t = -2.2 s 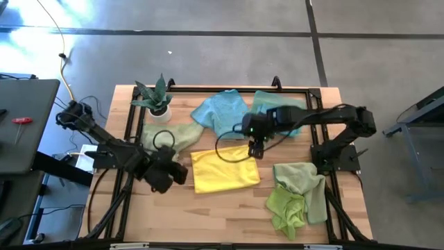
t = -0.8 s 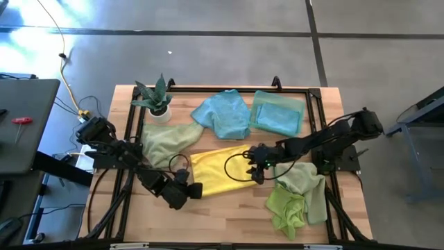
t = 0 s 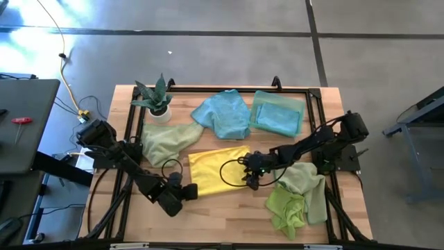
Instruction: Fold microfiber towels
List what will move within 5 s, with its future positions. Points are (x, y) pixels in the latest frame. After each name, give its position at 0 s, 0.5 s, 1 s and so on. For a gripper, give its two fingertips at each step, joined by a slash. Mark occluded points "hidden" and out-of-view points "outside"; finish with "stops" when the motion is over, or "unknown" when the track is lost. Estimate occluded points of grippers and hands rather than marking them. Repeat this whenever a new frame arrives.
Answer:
robot's left gripper: (191, 194)/(196, 194) (193, 187)/(197, 186) (195, 185)/(195, 185) (193, 187)/(194, 187) (206, 180)/(206, 180) (212, 170)/(212, 170) (216, 166)/(216, 166) (217, 167)/(217, 167) (218, 168)/(218, 168) stops
robot's right gripper: (242, 180)/(244, 173) (242, 180)/(244, 173) (241, 178)/(243, 171) (240, 180)/(242, 173) (232, 178)/(233, 170) (226, 178)/(228, 170) (217, 180)/(219, 170) (215, 177)/(217, 168) (215, 176)/(218, 167) (216, 174)/(218, 168) (216, 175)/(218, 171)

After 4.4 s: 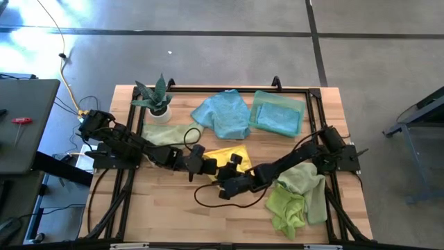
yellow microfiber towel: (225, 165) (226, 164) (227, 164) (227, 165) (228, 165) (231, 164) (237, 163) (242, 161) (244, 161) (246, 160) (248, 159)
robot's left gripper: (218, 170)/(218, 170) (217, 171)/(217, 171) (220, 171)/(220, 171) (219, 173)/(219, 173) (217, 175)/(219, 176) (214, 184)/(217, 186) (211, 191)/(213, 193) stops
robot's right gripper: (215, 175)/(218, 167) (216, 173)/(218, 170) (217, 182)/(219, 172) (216, 177)/(220, 170) (220, 181)/(221, 181) (236, 175)/(236, 175) (251, 167)/(251, 167) (258, 166)/(258, 166) (262, 163)/(262, 163) (266, 161)/(266, 161) (269, 159)/(273, 157)

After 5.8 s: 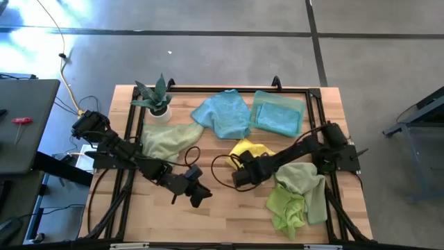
yellow microfiber towel: (250, 157) (244, 185) (244, 188) (244, 187) (246, 186) stops
robot's left gripper: (210, 193)/(212, 196) (205, 201)/(207, 205) (211, 187)/(213, 191) (221, 187)/(222, 192) (219, 197)/(219, 202) (222, 194)/(222, 200) (234, 191)/(235, 197) (250, 189)/(251, 194) (248, 185)/(249, 189) (239, 184)/(241, 188) (239, 180)/(241, 184)
robot's right gripper: (244, 169)/(251, 164) (242, 200)/(244, 192) (249, 194)/(253, 186) (253, 190)/(257, 183) (255, 184)/(260, 177) (265, 179)/(272, 173) (271, 172)/(277, 167) (265, 172)/(270, 170) (262, 174)/(269, 171) (258, 177)/(265, 174) (253, 177)/(260, 174)

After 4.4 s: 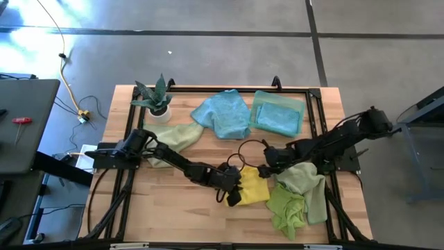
yellow microfiber towel: (247, 185) (246, 184) (246, 183) (248, 179) (251, 164) (259, 133) (266, 101) (268, 109) (269, 114) (272, 116) (274, 117)
robot's left gripper: (240, 184)/(242, 188) (239, 180)/(241, 185) (239, 179)/(241, 183) (243, 175)/(245, 180) (239, 157)/(241, 162) (232, 137)/(235, 142) (231, 123)/(234, 128) (230, 115)/(233, 120) (223, 98)/(227, 103) stops
robot's right gripper: (259, 177)/(267, 174) (254, 177)/(261, 174) (256, 175)/(259, 173) (258, 175)/(258, 175) (252, 154)/(252, 154) (263, 112)/(263, 112) (266, 94)/(266, 94) (278, 101)/(278, 101) (280, 118)/(280, 118) (290, 116)/(290, 116) (290, 117)/(294, 114)

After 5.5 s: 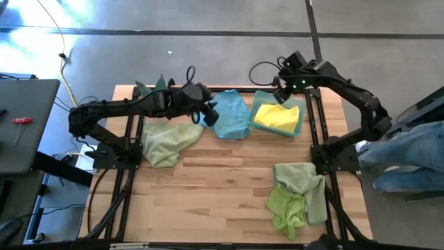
blue microfiber towel: (223, 114) (223, 114) (223, 114) (223, 114) (223, 114) (223, 125) (224, 143) (228, 162) (237, 167) stops
robot's left gripper: (214, 99)/(217, 104) (209, 123)/(212, 127) (209, 139)/(212, 144) (207, 154)/(211, 159) (206, 160)/(211, 165) (201, 171)/(205, 177) (194, 171)/(197, 178) (196, 164)/(198, 172) stops
robot's right gripper: (278, 96)/(285, 91) (258, 94)/(263, 87) (243, 119)/(244, 111) (241, 137)/(241, 129) (236, 137)/(238, 131) (230, 139)/(230, 139) (224, 146)/(224, 146) (232, 159)/(232, 159) (242, 171)/(242, 171) (238, 159)/(239, 159) (237, 161)/(240, 153)

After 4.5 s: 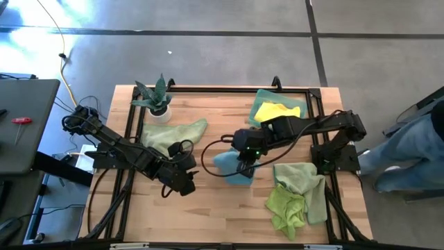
robot's left gripper: (196, 163)/(198, 171) (196, 163)/(198, 171) (197, 161)/(199, 169) (198, 157)/(200, 164) (198, 158)/(201, 165) (202, 151)/(206, 158) (216, 160)/(219, 168) (225, 170)/(227, 178) (224, 171)/(226, 179) (223, 172)/(225, 180) (221, 170)/(223, 178)
robot's right gripper: (238, 159)/(239, 159) (237, 161)/(240, 153) (249, 160)/(252, 150) (266, 161)/(271, 150) (269, 168)/(274, 161) (252, 176)/(255, 169) (251, 182)/(254, 174) (252, 166)/(257, 160) (251, 170)/(255, 165) (248, 169)/(248, 169) (246, 157)/(246, 157)

